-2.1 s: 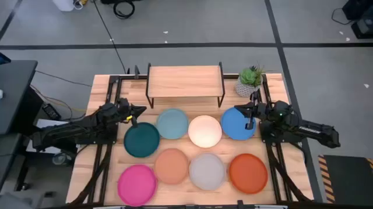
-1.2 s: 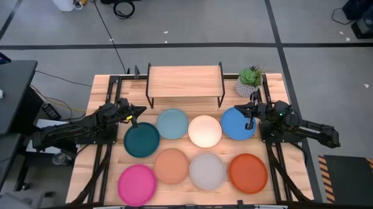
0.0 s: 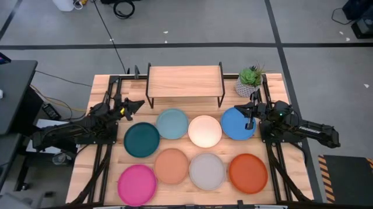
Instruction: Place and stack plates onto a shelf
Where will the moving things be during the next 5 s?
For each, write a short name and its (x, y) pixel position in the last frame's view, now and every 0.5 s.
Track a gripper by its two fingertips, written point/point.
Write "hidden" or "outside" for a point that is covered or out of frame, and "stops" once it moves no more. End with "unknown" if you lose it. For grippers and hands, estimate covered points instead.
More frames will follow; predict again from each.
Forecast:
robot's left gripper: (145, 101)/(145, 101) (138, 94)/(138, 94) (118, 77)/(117, 77) (131, 72)/(131, 72) (136, 77)/(135, 79) (139, 83)/(139, 85) (139, 83)/(139, 85) (140, 86)/(140, 88) stops
robot's right gripper: (234, 106)/(234, 106) (236, 104)/(236, 103) (265, 78)/(265, 78) (253, 81)/(253, 81) (235, 107)/(235, 107) (237, 121)/(237, 121) (236, 138)/(237, 133) (233, 139)/(233, 132) (235, 141)/(236, 135) (231, 146)/(232, 141) (234, 146)/(235, 143)

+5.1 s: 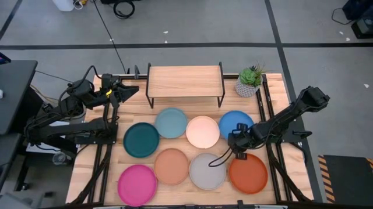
blue plate: (237, 127) (242, 114) (228, 95) (209, 81) (203, 79) stops
dark teal plate: (141, 140) (141, 140) (141, 140) (141, 140) (141, 140) (141, 140) (141, 140) (141, 140) (141, 140) (141, 139) (150, 145)
robot's left gripper: (140, 87)/(140, 89) (140, 87)/(140, 88) (141, 86)/(141, 88) (141, 87)/(141, 89) (142, 90)/(142, 91) (142, 90)/(142, 91) (153, 125)/(152, 128) (145, 158)/(147, 162) (148, 154)/(150, 159) (148, 156)/(148, 157) (148, 161)/(148, 161)
robot's right gripper: (235, 145)/(235, 144) (241, 134)/(242, 134) (230, 111)/(231, 110) (207, 95)/(207, 94) (205, 95)/(205, 94) (209, 95)/(209, 91) (217, 102)/(219, 97) (217, 108)/(219, 103) (215, 108)/(216, 102) (215, 108)/(216, 103) (215, 102)/(217, 97)

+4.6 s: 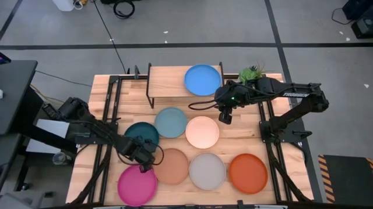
dark teal plate: (141, 139) (153, 147) (191, 96) (202, 86) (204, 81) stops
light blue plate: (171, 122) (171, 122) (171, 122) (171, 122) (171, 122) (171, 122) (171, 122) (171, 123) (170, 125) (171, 123) (162, 89)
robot's left gripper: (147, 157)/(147, 157) (150, 160)/(150, 161) (187, 112)/(187, 113) (201, 95)/(201, 96) (200, 90)/(200, 94) (191, 107)/(190, 113) (181, 140)/(180, 146) (172, 136)/(172, 141) (168, 138)/(168, 140) (166, 141)/(166, 142) (161, 99)/(161, 100)
robot's right gripper: (215, 108)/(216, 103) (217, 99)/(218, 94) (230, 83)/(232, 78) (230, 81)/(233, 77) (229, 81)/(232, 77) (230, 82)/(232, 77) (230, 82)/(232, 77) (228, 83)/(230, 78) (225, 84)/(228, 80) stops

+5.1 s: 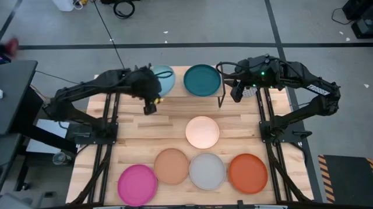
light blue plate: (159, 81) (163, 81) (170, 81) (162, 80) (167, 81) stops
magenta plate: (137, 185) (137, 185) (137, 185) (137, 185) (137, 185) (137, 185) (137, 185) (137, 185) (137, 185) (136, 185) (151, 163)
robot's left gripper: (160, 97)/(160, 97) (162, 96)/(162, 97) (169, 97)/(169, 97) (161, 94)/(161, 95) (165, 96)/(165, 97) (168, 95)/(168, 97) (166, 115)/(166, 120) (146, 164)/(146, 169) (139, 164)/(140, 169) (140, 164)/(140, 168) (136, 166)/(136, 167)

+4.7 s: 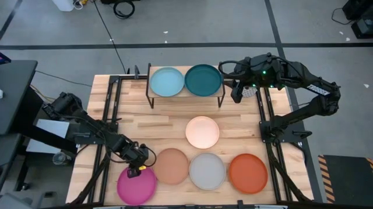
magenta plate: (136, 185) (161, 148) (185, 112) (200, 89) (202, 84) (203, 80) stops
cream plate: (202, 132) (202, 132) (202, 132) (202, 132) (202, 132) (202, 132) (202, 132) (202, 132) (202, 132) (195, 128) (182, 99)
robot's left gripper: (140, 164)/(140, 167) (138, 165)/(138, 165) (173, 102)/(173, 102) (192, 68)/(193, 68) (189, 64)/(189, 64) (195, 74)/(196, 81) (198, 133)/(196, 138) (193, 138)/(191, 143) (192, 140)/(189, 145) (187, 141)/(187, 141) (188, 126)/(188, 126)

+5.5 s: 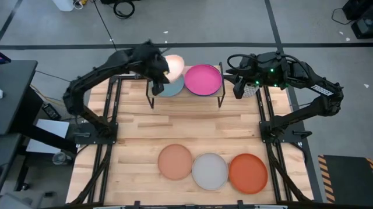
cream plate: (168, 70) (166, 78) (167, 81) stops
peach plate: (175, 162) (175, 162) (175, 162) (175, 162) (175, 162) (176, 161) (177, 158) (175, 134) (171, 96) (168, 74) (167, 76)
robot's left gripper: (170, 83)/(170, 83) (167, 95)/(167, 95) (169, 96)/(168, 102) (171, 144)/(169, 149) (164, 174)/(160, 179) (165, 173)/(161, 177) (162, 173)/(162, 173) (171, 142)/(171, 142) (167, 99)/(167, 100) (165, 84)/(165, 85) (166, 90)/(166, 90)

